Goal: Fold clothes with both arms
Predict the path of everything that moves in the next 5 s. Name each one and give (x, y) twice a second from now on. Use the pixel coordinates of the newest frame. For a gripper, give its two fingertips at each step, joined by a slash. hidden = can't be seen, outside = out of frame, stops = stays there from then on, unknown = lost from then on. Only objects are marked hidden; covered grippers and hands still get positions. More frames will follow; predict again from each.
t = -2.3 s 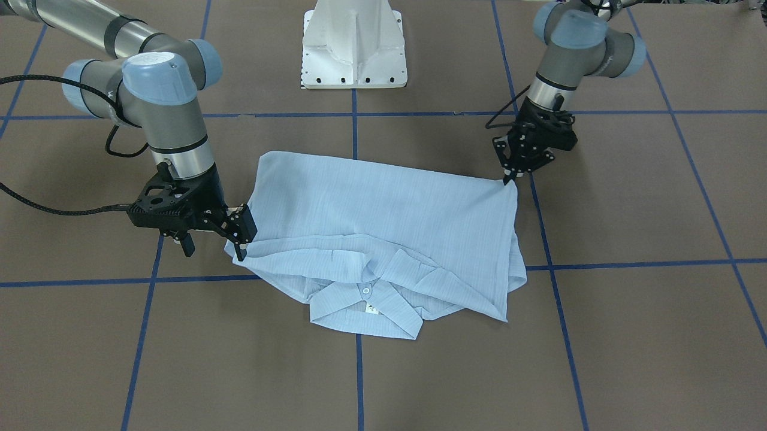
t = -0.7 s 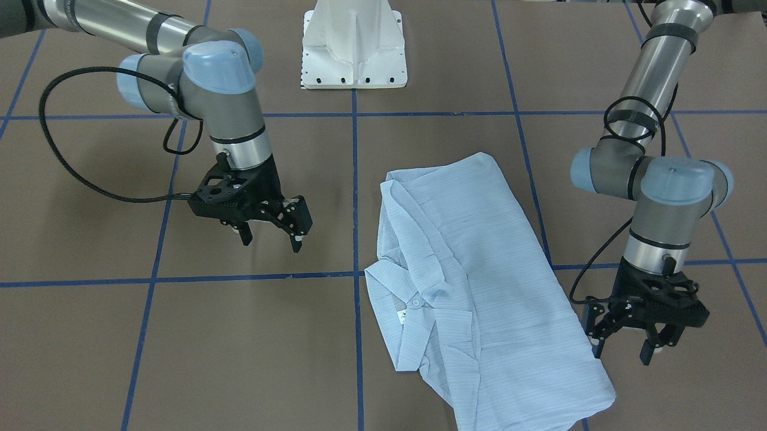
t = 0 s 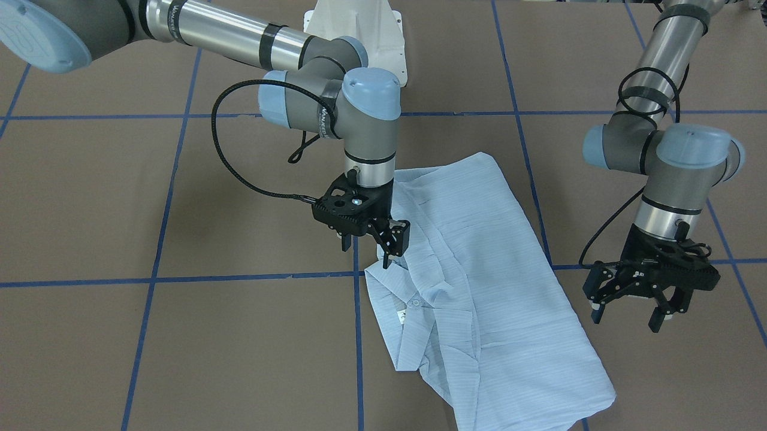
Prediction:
light blue shirt: (479, 295) (479, 295) (479, 295) (479, 295) (479, 295) (479, 295) (479, 295) (479, 295) (479, 295) (458, 290) (416, 280)
robot's right gripper: (385, 266)/(347, 250) (389, 269)/(360, 255) (392, 279)/(369, 268) (392, 282)/(371, 272) (389, 283)/(368, 273) (391, 280)/(369, 271) (393, 278)/(370, 268) (392, 278)/(369, 268) (383, 274)/(379, 272) (361, 258)/(359, 257) (310, 227)/(309, 227)

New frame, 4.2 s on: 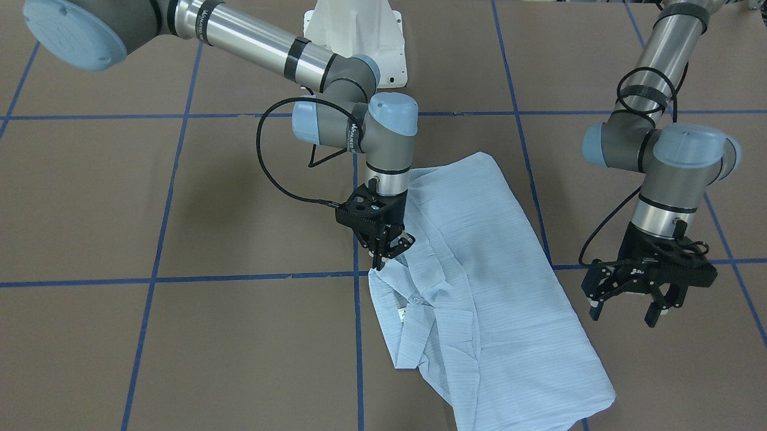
light blue shirt: (479, 295) (437, 285) (399, 277) (397, 277) (396, 277) (395, 277) (395, 277) (395, 277) (393, 277) stops
robot's right gripper: (379, 269)/(378, 269) (334, 244)/(333, 243) (301, 217)/(300, 217) (310, 212)/(298, 209) (370, 233)/(327, 225) (389, 238)/(345, 232) (392, 234)/(351, 229) (381, 239)/(342, 235) (371, 243)/(333, 238) (332, 245)/(291, 240) (264, 235)/(218, 230)

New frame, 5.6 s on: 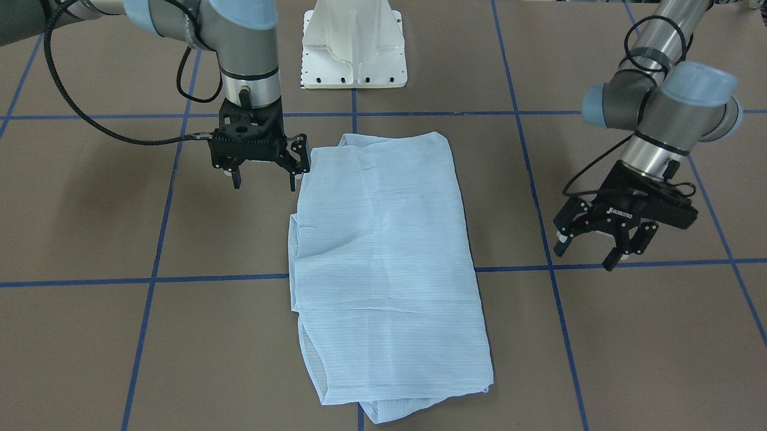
robot's left gripper: (602, 267)/(557, 253) (517, 172)/(483, 155) (465, 150)/(432, 144) (450, 144)/(421, 143) (446, 148)/(423, 147) (431, 147)/(430, 147) (427, 146)/(427, 146) stops
robot's right gripper: (292, 189)/(241, 187) (292, 179)/(246, 179) (292, 179)/(247, 179) (293, 178)/(249, 178) (294, 177)/(250, 177) (304, 171)/(263, 168) (327, 149)/(297, 138) (353, 150)/(330, 135) (358, 152)/(337, 137) stops

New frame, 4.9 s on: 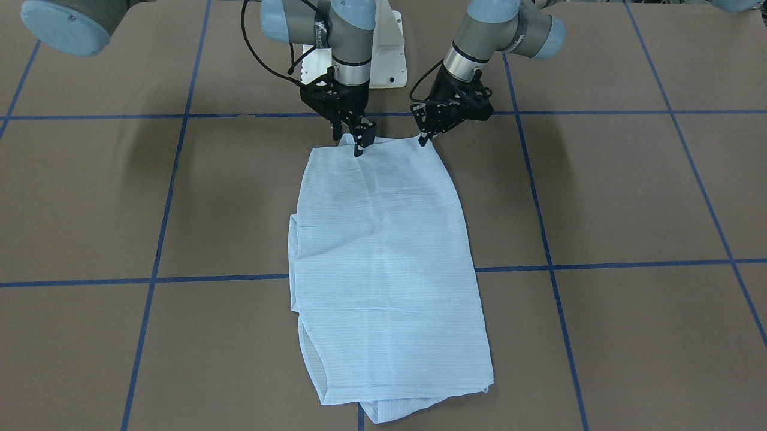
light blue shirt: (388, 277) (388, 277) (387, 274) (378, 243) (369, 211) (361, 183) (363, 198) (369, 216) (374, 234) (378, 244) (381, 254)
robot's left gripper: (422, 146)/(422, 146) (422, 145)/(422, 145) (420, 143)/(420, 143) (405, 117)/(404, 117) (386, 75)/(386, 75) (392, 49)/(391, 49) (415, 108)/(415, 108) (440, 177)/(439, 177) (456, 231)/(455, 231) (454, 255)/(454, 255) (464, 272)/(463, 272)
robot's right gripper: (358, 155)/(339, 140) (356, 156)/(348, 148) (350, 154)/(350, 154) (334, 143)/(334, 143) (320, 91)/(319, 91) (314, 65)/(314, 65) (340, 112)/(339, 112) (365, 200)/(364, 200) (368, 240)/(367, 239) (367, 252)/(366, 252) (365, 264)/(364, 263)

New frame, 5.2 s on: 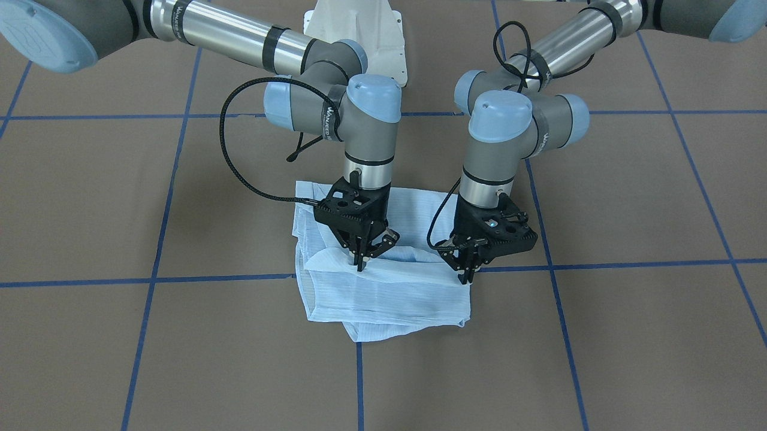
robot's left gripper: (465, 280)/(464, 280) (491, 292)/(456, 295) (524, 278)/(478, 273) (538, 275)/(491, 268) (540, 271)/(493, 264) (541, 264)/(493, 256) (551, 241)/(503, 233) (587, 172)/(538, 163) (706, 151)/(647, 139) outside outside
robot's right gripper: (360, 269)/(360, 268) (372, 279)/(342, 271) (398, 254)/(353, 246) (393, 254)/(351, 247) (379, 307)/(334, 297) (378, 344)/(329, 333) (370, 317)/(318, 310) (253, 278)/(195, 277) (66, 237)/outside outside outside

